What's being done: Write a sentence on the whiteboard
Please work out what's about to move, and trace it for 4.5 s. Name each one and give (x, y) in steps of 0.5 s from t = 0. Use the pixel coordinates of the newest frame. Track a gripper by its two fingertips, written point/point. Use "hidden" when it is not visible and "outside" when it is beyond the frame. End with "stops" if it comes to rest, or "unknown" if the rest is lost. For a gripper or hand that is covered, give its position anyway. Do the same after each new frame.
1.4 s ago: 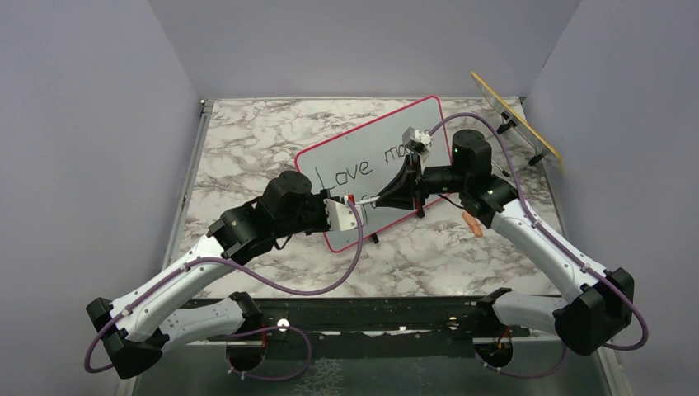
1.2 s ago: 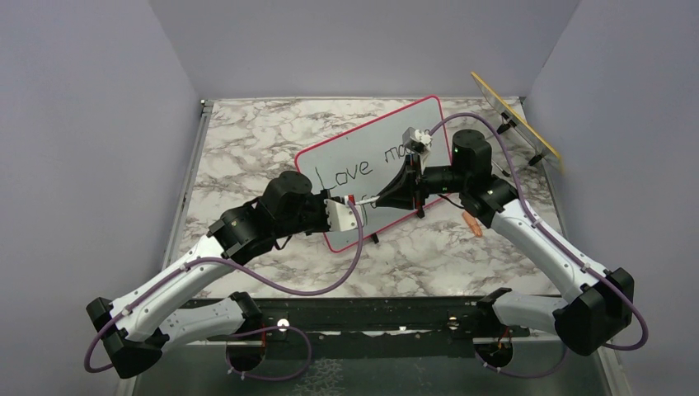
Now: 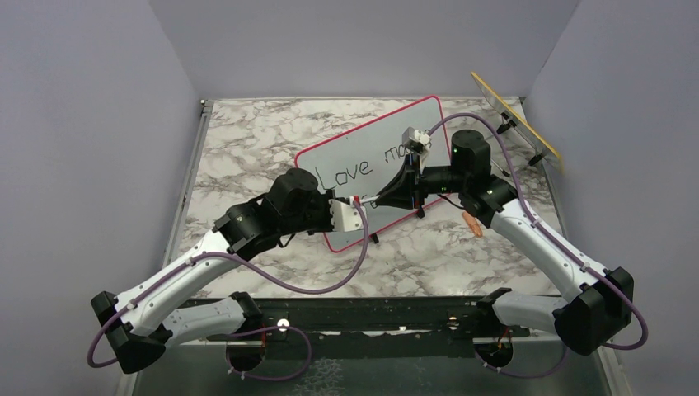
black-capped white marker: (377, 199) (377, 199) (377, 199) (378, 198) (379, 198) (381, 201) (392, 235) (396, 257) (394, 269) (393, 273)
robot's left gripper: (340, 208)/(340, 209) (342, 210)/(342, 211) (347, 206)/(348, 207) (352, 207)/(352, 207) (354, 208)/(354, 208) (375, 201)/(375, 201) (341, 160)/(358, 184) (266, 137)/(307, 149) (230, 174)/(270, 175) (202, 196)/(240, 192)
robot's right gripper: (376, 201)/(376, 199) (377, 203)/(377, 200) (376, 203)/(376, 201) (375, 203)/(375, 201) (374, 203)/(374, 201) (373, 207)/(374, 206) (391, 236)/(392, 234) (395, 258)/(397, 257) (400, 249)/(413, 242) (467, 186)/(500, 187)

